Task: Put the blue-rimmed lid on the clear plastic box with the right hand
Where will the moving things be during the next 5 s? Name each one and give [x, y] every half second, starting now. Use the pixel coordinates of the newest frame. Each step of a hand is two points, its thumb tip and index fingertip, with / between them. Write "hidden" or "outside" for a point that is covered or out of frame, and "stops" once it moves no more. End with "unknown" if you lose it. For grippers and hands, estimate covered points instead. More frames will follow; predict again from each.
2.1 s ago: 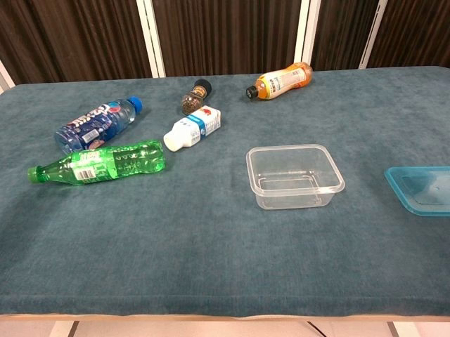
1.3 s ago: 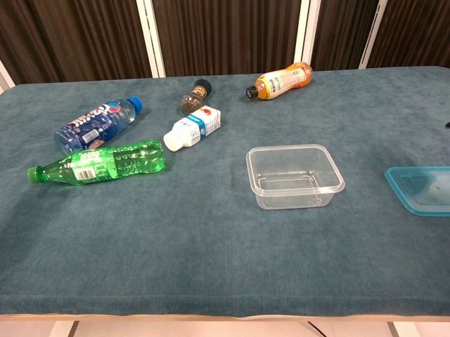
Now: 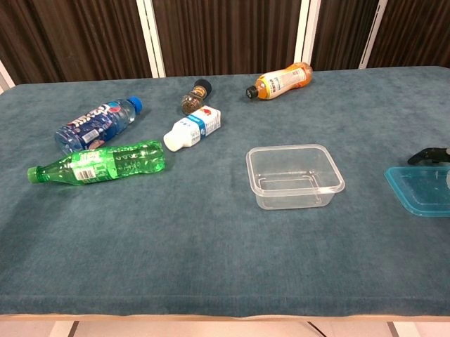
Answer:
blue-rimmed lid: [439, 191] [436, 187] [421, 149] [350, 139] [307, 148] [295, 159] [293, 167] stops
right robot hand: [449, 230]/[408, 163] [449, 225]/[410, 163] [444, 187]/[400, 119] [372, 178]/[330, 109] [327, 186]/[289, 119] [315, 195]/[278, 121] [315, 198]/[277, 124] [309, 187]/[273, 127] [292, 165]/[263, 126] [285, 171]/[259, 136] [289, 177]/[264, 143]

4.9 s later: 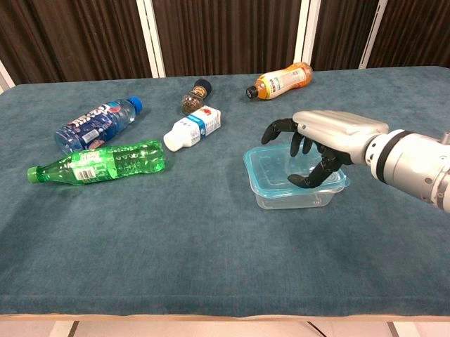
right robot hand: [288, 178]/[263, 143] [294, 176]/[269, 145] [297, 169]/[273, 145] [300, 163]/[274, 145] [300, 172]/[274, 148] [297, 180]/[269, 145] [276, 172]/[249, 134] [257, 178]/[231, 138] [256, 184]/[229, 137] [260, 183]/[233, 144] [264, 171]/[238, 148]

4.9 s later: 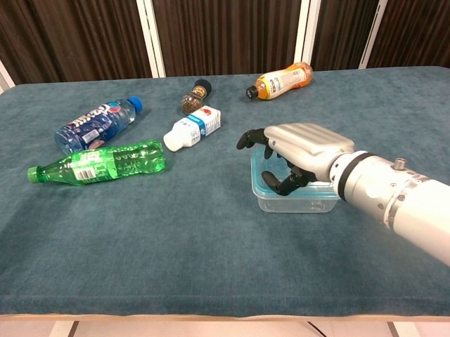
blue-rimmed lid: [297, 171] [300, 171] [304, 171] [309, 173] [309, 173] [309, 173] [308, 174] [308, 175] [309, 176] [308, 177] [312, 174]
clear plastic box: [297, 180] [299, 180] [303, 180] [307, 182] [307, 182] [307, 182] [307, 182] [307, 184] [307, 185] [307, 185] [311, 183]
right robot hand: [263, 173]/[238, 148] [267, 167]/[241, 148] [272, 167]/[246, 148] [279, 177]/[251, 145] [287, 204]/[250, 146] [296, 225]/[253, 168] [298, 231]/[252, 174] [299, 233]/[254, 176] [302, 232]/[258, 176] [302, 233]/[259, 177] [312, 227]/[268, 169]

